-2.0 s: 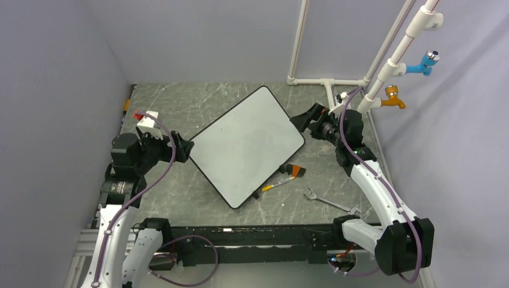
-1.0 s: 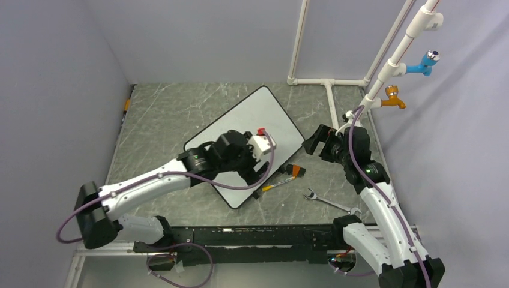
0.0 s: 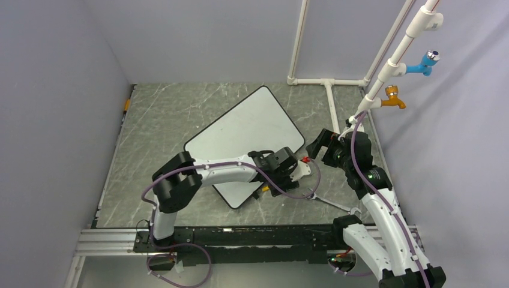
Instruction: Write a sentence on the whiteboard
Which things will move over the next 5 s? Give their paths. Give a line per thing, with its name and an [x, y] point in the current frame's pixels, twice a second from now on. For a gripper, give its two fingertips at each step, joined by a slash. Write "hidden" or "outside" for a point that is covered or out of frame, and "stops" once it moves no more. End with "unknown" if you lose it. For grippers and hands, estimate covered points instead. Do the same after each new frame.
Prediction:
white marker pen: [280, 183] hidden hidden hidden [279, 161] hidden hidden hidden [275, 158] [272, 154] [269, 148]
orange marker cap: [267, 188] [267, 190] [267, 191] hidden hidden hidden hidden hidden [260, 161] [256, 157] [253, 151]
robot's left gripper: [278, 180]/[282, 193] [275, 183]/[279, 194] [278, 190]/[278, 190] [284, 182]/[284, 182] [270, 166]/[270, 166] [269, 163]/[269, 163] [271, 163]/[271, 163] [267, 152]/[272, 173] [246, 146]/[255, 172] [228, 139]/[237, 159] [240, 146]/[241, 161]
robot's right gripper: [308, 147]/[329, 154] [307, 147]/[327, 154] [306, 148]/[327, 155] [306, 144]/[326, 149] [291, 144]/[305, 144] [279, 153]/[285, 151] [271, 160]/[273, 159] [271, 160]/[272, 159] [272, 157]/[273, 157] [271, 152]/[271, 151] [268, 147]/[268, 146]

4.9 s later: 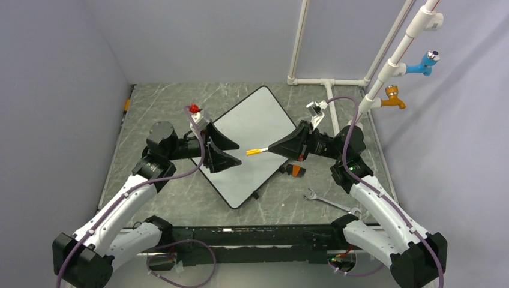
robot's left gripper: [238, 146]/[241, 161] [242, 146]/[242, 158] [248, 147]/[247, 156] [252, 149]/[252, 156] [254, 153]/[254, 153] [254, 153]/[254, 154] [254, 153]/[254, 154] [252, 152]/[252, 153] [251, 153]/[251, 154] [248, 154]/[248, 155] [248, 156]/[248, 157]
robot's right gripper: [269, 147]/[269, 146] [267, 145]/[267, 144] [265, 146]/[265, 145] [264, 146]/[264, 145] [263, 146]/[263, 145] [262, 150]/[262, 145] [260, 149]/[260, 147] [258, 151]/[258, 148] stops

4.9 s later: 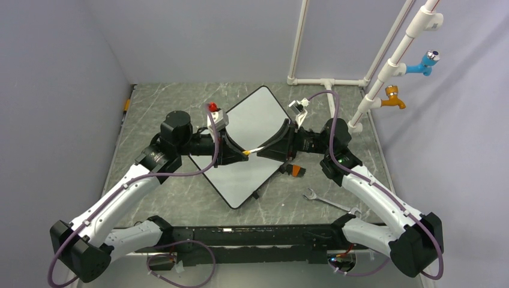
orange marker cap: [245, 153] [244, 154] [244, 155] [243, 156] [243, 154] [237, 152] [218, 148] [196, 151] hidden hidden [180, 185]
robot's left gripper: [248, 156]/[248, 157] [249, 156]/[249, 157] [248, 158]/[248, 159] [248, 158]/[248, 160] [245, 155]/[245, 157] [244, 154]/[244, 156] [229, 152]/[230, 154] [190, 151]/[193, 151] [178, 172]/[180, 171] [178, 185]/[180, 184] [173, 186]/[182, 179]
robot's right gripper: [257, 153]/[257, 149] [255, 151]/[255, 148] [254, 151]/[254, 150] [253, 151]/[253, 150] [253, 149]/[253, 147] [255, 149]/[256, 148] [267, 141]/[267, 140] [266, 141]/[267, 141] [264, 145]/[265, 144] [265, 147]/[266, 147] [265, 149]/[267, 148]

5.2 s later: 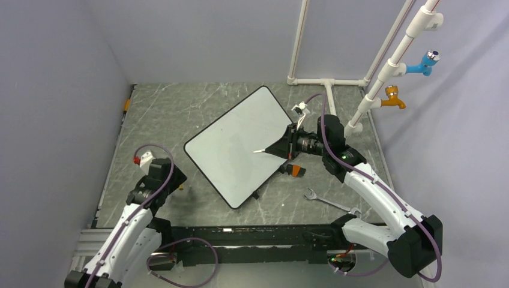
white marker pen: [270, 150] [271, 149] [271, 148] [270, 148] [269, 147] [262, 146] [253, 145] [236, 143] [229, 144] [222, 144] hidden
robot's left gripper: [168, 185]/[182, 174] [155, 144]/[179, 137] [180, 107]/[197, 108] [195, 112]/[201, 111] [211, 119]/[214, 119] [216, 127]/[218, 127] [220, 127]/[220, 127] stops
robot's right gripper: [266, 149]/[267, 149] [267, 149]/[268, 148] [268, 151]/[269, 150] [266, 148]/[268, 147] [264, 147]/[266, 147] [261, 145]/[262, 144] [248, 145]/[250, 144] [225, 145]/[227, 143] [216, 144]/[218, 142] stops

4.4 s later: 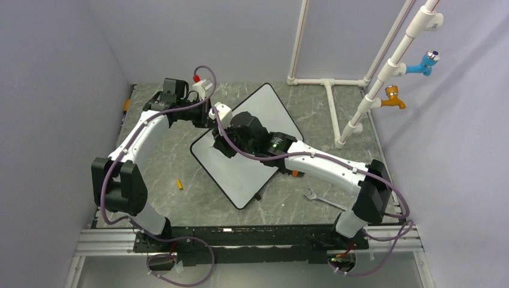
white marker pen: [222, 144] hidden hidden hidden hidden hidden hidden hidden hidden hidden [240, 143]
robot's right gripper: [215, 145]/[216, 143] [214, 143]/[216, 141] [221, 149]/[223, 147] [223, 149]/[225, 147] [220, 140]/[222, 138] [219, 139]/[222, 137] [225, 148]/[227, 146] [224, 162]/[226, 160] [217, 155]/[219, 153] [219, 149]/[221, 146] [235, 142]/[237, 140]

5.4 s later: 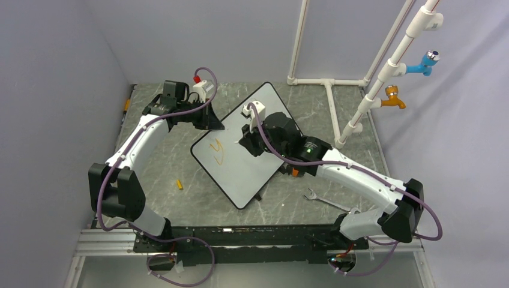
white marker pen: [247, 142] [240, 142] [238, 139] [237, 139] [238, 142] [239, 143] [240, 140] [240, 136] [238, 136] [237, 133] [243, 128]
robot's right gripper: [241, 141]/[243, 139] [233, 141]/[235, 139] [231, 136]/[233, 135] [230, 137]/[232, 135] [229, 140]/[231, 138] [235, 147]/[237, 145] [237, 140]/[239, 138] [233, 136]/[235, 134] [230, 137]/[232, 136] [229, 132]/[231, 131] [238, 126]/[240, 125]

